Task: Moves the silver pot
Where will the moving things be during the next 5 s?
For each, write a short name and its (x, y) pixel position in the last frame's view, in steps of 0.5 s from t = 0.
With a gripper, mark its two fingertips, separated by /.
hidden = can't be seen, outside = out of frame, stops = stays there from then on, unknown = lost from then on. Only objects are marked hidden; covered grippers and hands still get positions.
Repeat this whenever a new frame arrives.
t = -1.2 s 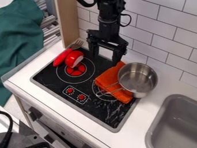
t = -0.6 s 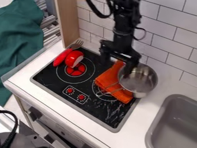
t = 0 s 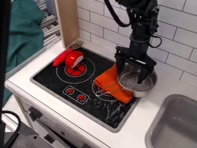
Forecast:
silver pot: (135, 80) (133, 77) (132, 77) (131, 77) (131, 77) (138, 77) (142, 77) (140, 77) (124, 69) (99, 58) (96, 60)
black robot gripper: (119, 74)/(139, 83) (119, 76)/(137, 83) (119, 67)/(138, 77) (119, 63)/(139, 72) (117, 62)/(136, 71) (122, 66)/(130, 70) (124, 68)/(127, 70) (123, 66)/(126, 68) (110, 55)/(113, 56) (85, 45)/(88, 46) (75, 49)/(79, 50)

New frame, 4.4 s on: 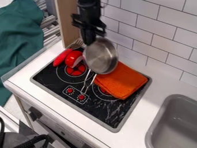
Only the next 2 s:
silver pot: (100, 57) (97, 59) (93, 61) stops
red and white toy food: (74, 59) (73, 58) (71, 57) stops
black robot gripper: (87, 44)/(90, 45) (77, 48)/(80, 49) (68, 52)/(71, 53) (71, 56)/(82, 60) (74, 59)/(94, 66)

